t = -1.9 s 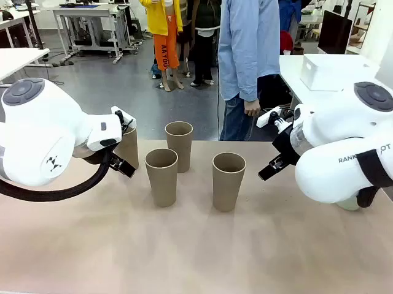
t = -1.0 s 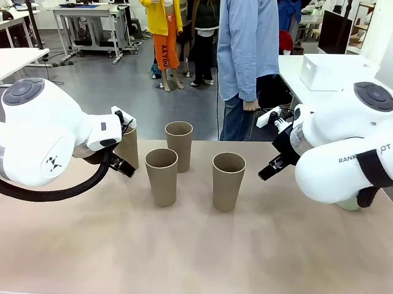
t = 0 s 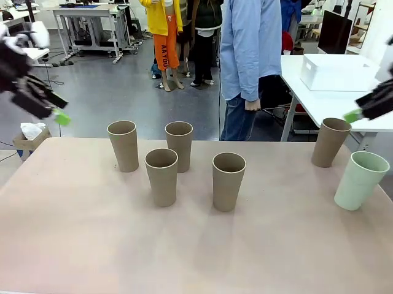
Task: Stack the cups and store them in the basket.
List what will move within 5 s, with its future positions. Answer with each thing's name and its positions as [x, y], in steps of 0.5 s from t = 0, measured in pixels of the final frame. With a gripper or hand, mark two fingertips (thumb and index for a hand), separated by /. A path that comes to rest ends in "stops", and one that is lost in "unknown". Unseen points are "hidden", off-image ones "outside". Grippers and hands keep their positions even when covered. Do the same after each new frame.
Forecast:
hand on the left: [260, 108]/[256, 110] [261, 108]/[257, 110] [261, 108]/[257, 110] [261, 108]/[257, 110] [260, 107]/[256, 109] [247, 105]/[243, 107] [222, 110]/[218, 112] [194, 121]/[190, 122] [170, 122]/[166, 124] [167, 125]/[164, 127] [167, 126]/[163, 128]
hand on the right: outside outside outside outside outside outside [256, 96]/[259, 96] [250, 108]/[253, 109] [242, 119]/[245, 120] [242, 120]/[245, 122] [243, 123]/[246, 125]
robot's left gripper: [72, 123]/[70, 106] [19, 132]/[32, 113] [5, 136]/[20, 117] stops
robot's right gripper: [354, 106]/[342, 120] outside outside outside stops

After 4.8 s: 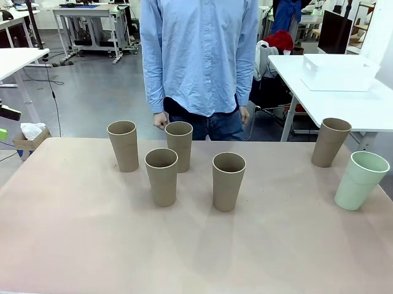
hand on the left: [166, 126]/[162, 129] [168, 126]/[164, 128] [171, 125]/[167, 127] [173, 124]/[169, 126] stops
hand on the right: [242, 121]/[244, 124] [245, 125]/[247, 128] [247, 129]/[251, 131] [250, 132]/[254, 135] [248, 131]/[252, 134] [247, 129]/[251, 132] stops
robot's left gripper: [6, 134]/[20, 116] [6, 134]/[20, 116] [6, 134]/[20, 116] [8, 133]/[22, 115] [50, 117]/[67, 106] [69, 128]/[86, 114] [77, 140]/[93, 127] [76, 139]/[92, 127] [87, 145]/[97, 129] [94, 148]/[102, 132] [98, 146]/[105, 131]
robot's right gripper: outside outside outside outside outside outside outside outside outside [375, 166]/[387, 187] [371, 175]/[384, 194]

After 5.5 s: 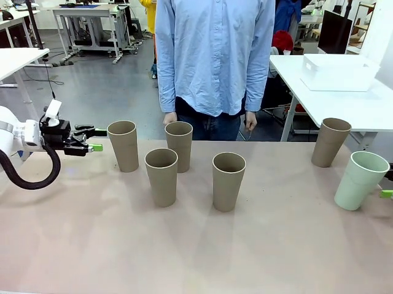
brown cup: [124, 146] [124, 146] [124, 146] [124, 146] [125, 147] [127, 147] [129, 148] [130, 149] stops
robot's left gripper: [103, 148]/[107, 133] [109, 152]/[112, 137] [111, 153]/[115, 138] [117, 158]/[122, 143] [119, 159]/[124, 144] [122, 159]/[128, 144] [127, 160]/[133, 145] [132, 160]/[138, 146] [134, 159]/[140, 145] [139, 160]/[144, 146] [140, 158]/[144, 147]
robot's right gripper: [366, 175]/[380, 194] [363, 175]/[378, 194] [365, 175]/[380, 195] [364, 175]/[379, 195] [355, 175]/[371, 194] [349, 177]/[364, 196] [343, 174]/[358, 193] [340, 172]/[354, 190] [335, 172]/[349, 190] stops

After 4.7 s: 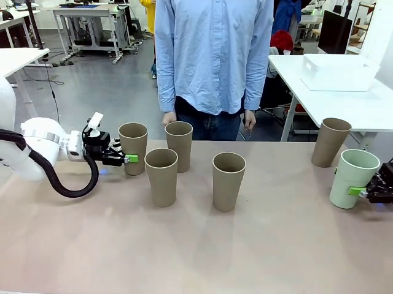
brown cup: [133, 148] [132, 148] [131, 148] [130, 148] [117, 150] [84, 154] [78, 162] [79, 163] stops
light green cup: [354, 178] [353, 178] [353, 178] [353, 175] [350, 171] [335, 173] [322, 172] [322, 166] stops
hand on the left: [174, 123]/[169, 125] [175, 123]/[170, 125] [176, 122]/[171, 124] [176, 121]/[171, 123] [175, 122]/[169, 124] [173, 123]/[168, 125] [173, 123]/[168, 125] [174, 123]/[168, 125] [174, 124]/[169, 125] [172, 124]/[167, 127] [170, 121]/[159, 127]
hand on the right: [246, 127]/[249, 130] [246, 127]/[249, 130] [246, 127]/[249, 130] [245, 127]/[248, 130] [245, 128]/[248, 130] [244, 129]/[248, 131] [244, 128]/[247, 131] [245, 129]/[248, 132] [246, 129]/[249, 132] [249, 129]/[253, 132] [272, 124]/[281, 128]
robot's left gripper: [139, 159]/[144, 146] [141, 157]/[145, 148] [138, 158]/[143, 146] [138, 158]/[143, 146] [129, 160]/[134, 147] [92, 172]/[102, 155] [86, 175]/[96, 156] [88, 179]/[98, 159] stops
robot's right gripper: [335, 173]/[348, 191] [334, 174]/[346, 190] [334, 175]/[345, 190] [334, 175]/[345, 190] [332, 164]/[342, 181] [314, 170]/[322, 190] [301, 168]/[308, 188] [300, 161]/[307, 181] stops

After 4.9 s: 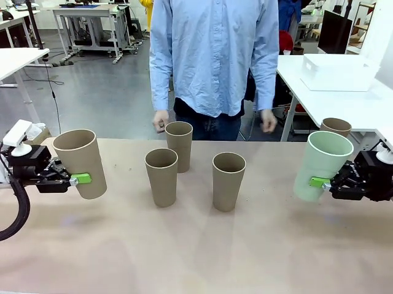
brown cup: [179, 146] [179, 146] [179, 146] [147, 77] [83, 85] [67, 118] [74, 142] stops
brown cup: [330, 142] [330, 142] [330, 142] [311, 69] [343, 89] [346, 110] [334, 137] [331, 151] stops
brown cup: [162, 176] [162, 176] [162, 176] [162, 176] [162, 176] [162, 176] [162, 176] [163, 172] [131, 114] [68, 51] [55, 86]
brown cup: [228, 181] [228, 181] [228, 181] [228, 181] [228, 181] [228, 181] [228, 181] [228, 176] [275, 125] [352, 68] [361, 85]
hand on the left: [166, 127]/[160, 132] [185, 96]/[157, 108] [184, 134]/[171, 138] [153, 50]/[130, 61] [101, 59]/[54, 56] [89, 97]/[34, 92] [124, 104]/[77, 100] [161, 119]/[134, 124] [150, 90]/[121, 98] [94, 30]/[37, 18] [79, 68]/[20, 52]
hand on the right: [263, 129]/[268, 132] [309, 107]/[335, 108] [317, 126]/[338, 132] [315, 42]/[332, 51] [329, 64]/[362, 57] [324, 85]/[362, 79] [292, 103]/[331, 100] [247, 135]/[274, 134] [260, 107]/[293, 106] [331, 38]/[387, 27] [342, 54]/[391, 37]

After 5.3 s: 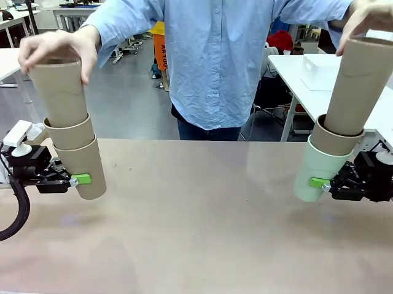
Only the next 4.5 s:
brown cup: [62, 101] [69, 126] stops
brown cup: [358, 86] [341, 128] [340, 134] stops
hand on the left: [85, 83]/[27, 67] [92, 107]/[39, 100] [92, 74]/[54, 79] [138, 79]/[130, 89] [157, 128]/[154, 131] [164, 131]/[160, 135] [171, 135]/[167, 138] [161, 132]/[157, 135] [179, 135]/[174, 138] [201, 135]/[197, 138]
hand on the right: [338, 55]/[391, 38] [319, 103]/[374, 111] [329, 89]/[370, 91] [305, 111]/[315, 110] [255, 132]/[259, 135] [251, 130]/[255, 133] [247, 128]/[251, 132] [239, 127]/[243, 130] [242, 120]/[245, 123] [244, 107]/[246, 108]

